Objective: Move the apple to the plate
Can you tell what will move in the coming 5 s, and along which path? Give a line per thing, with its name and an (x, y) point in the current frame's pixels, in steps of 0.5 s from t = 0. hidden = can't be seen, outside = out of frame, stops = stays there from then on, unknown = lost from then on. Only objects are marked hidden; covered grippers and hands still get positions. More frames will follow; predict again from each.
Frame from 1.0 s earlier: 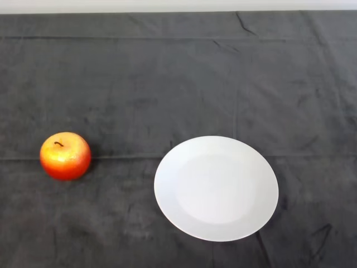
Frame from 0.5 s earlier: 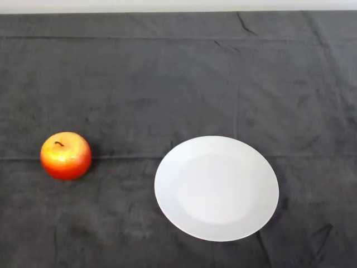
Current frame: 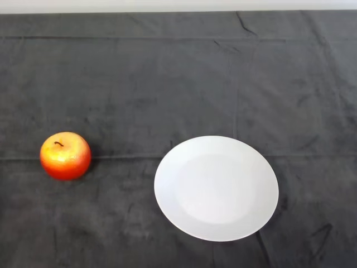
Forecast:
red and yellow apple: (65, 156) (65, 156) (65, 156) (65, 156) (66, 156) (74, 165) (80, 162) (117, 143) (150, 147) (171, 169) (180, 176)
robot's left hand: outside outside (3, 174) (37, 165) (62, 166) (85, 162) (96, 170) (132, 152) (163, 157) (184, 178) (192, 187)

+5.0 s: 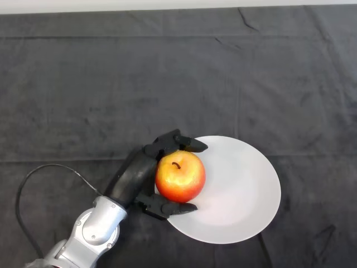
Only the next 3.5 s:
red and yellow apple: (180, 176) (190, 177) (185, 177) stops
robot's left hand: (192, 187) (190, 171) (180, 164) (129, 148) (66, 125) outside outside outside

